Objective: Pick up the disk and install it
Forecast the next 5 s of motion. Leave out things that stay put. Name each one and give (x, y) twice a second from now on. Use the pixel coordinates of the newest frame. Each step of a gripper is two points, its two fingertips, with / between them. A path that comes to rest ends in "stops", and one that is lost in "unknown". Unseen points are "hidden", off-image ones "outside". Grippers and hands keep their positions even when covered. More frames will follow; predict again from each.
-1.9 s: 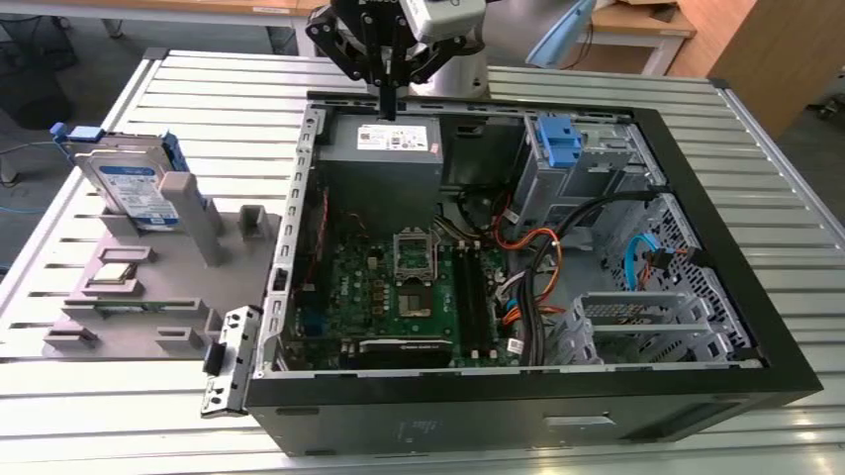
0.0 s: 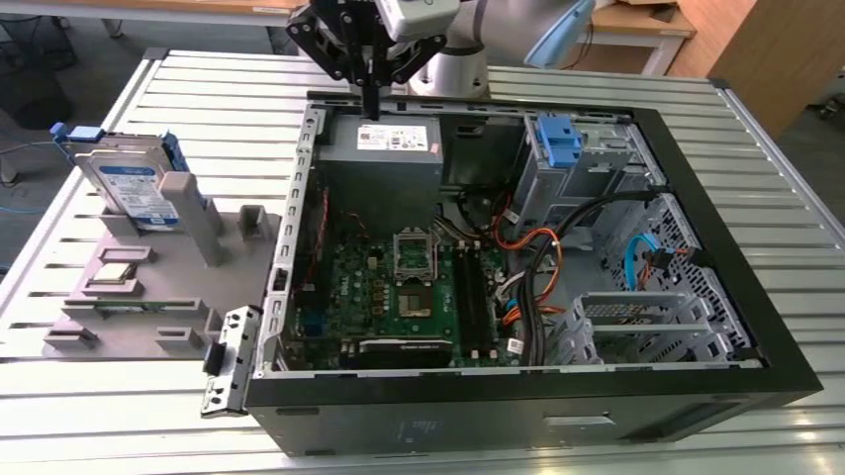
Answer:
gripper: (371, 120)/(371, 120) (371, 120)/(370, 120) (369, 120)/(368, 120) (362, 120)/(362, 120) (354, 120)/(354, 120) (348, 121)/(348, 121) (345, 121)/(345, 121) (345, 121)/(345, 121) (341, 121)/(341, 121) (333, 121)/(333, 121) (325, 121)/(325, 121)

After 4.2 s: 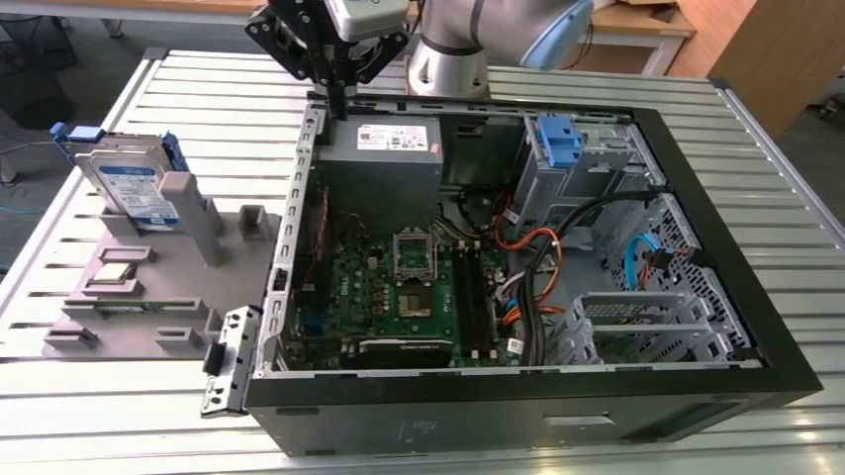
gripper: (339, 121)/(338, 121) (330, 121)/(330, 121) (322, 121)/(322, 121) (317, 121)/(317, 121) (317, 121)/(317, 121) (314, 122)/(314, 122) (307, 122)/(306, 122) (298, 122)/(298, 122) stops

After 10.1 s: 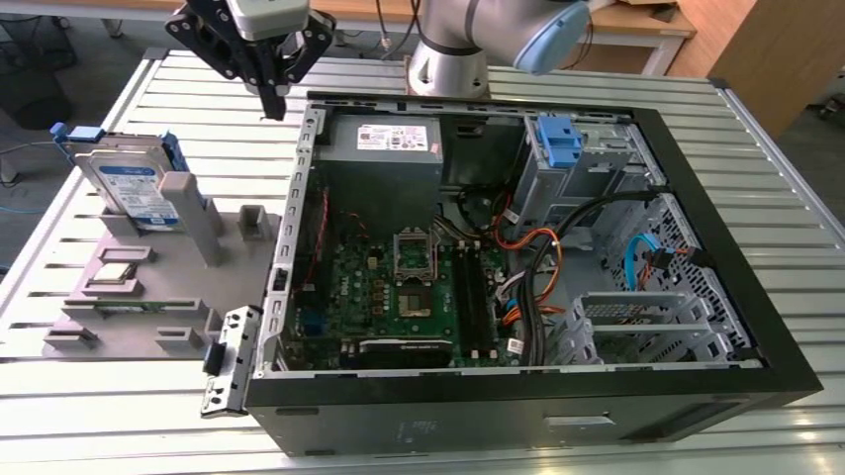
gripper: (277, 123)/(277, 123) (267, 123)/(267, 123) (255, 124)/(255, 124) (245, 124)/(245, 124) (233, 125)/(233, 125) (219, 125)/(219, 125) (206, 126)/(206, 126) (194, 126)/(194, 126) (182, 127)/(182, 127) (170, 128)/(170, 128) (163, 130)/(163, 130)

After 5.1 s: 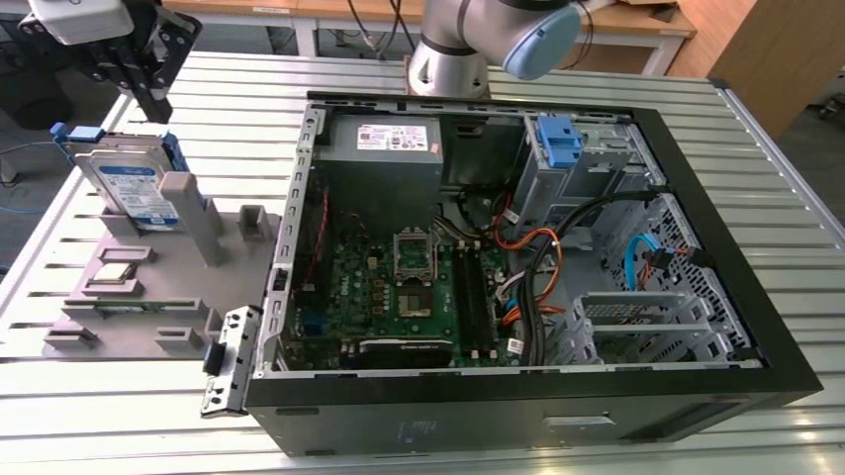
gripper: (163, 130)/(163, 130) (163, 130)/(162, 130) (163, 130)/(162, 130) (158, 130)/(158, 130) (151, 131)/(151, 131) (139, 133)/(139, 133) (128, 135)/(128, 135) (123, 137)/(122, 137) stops

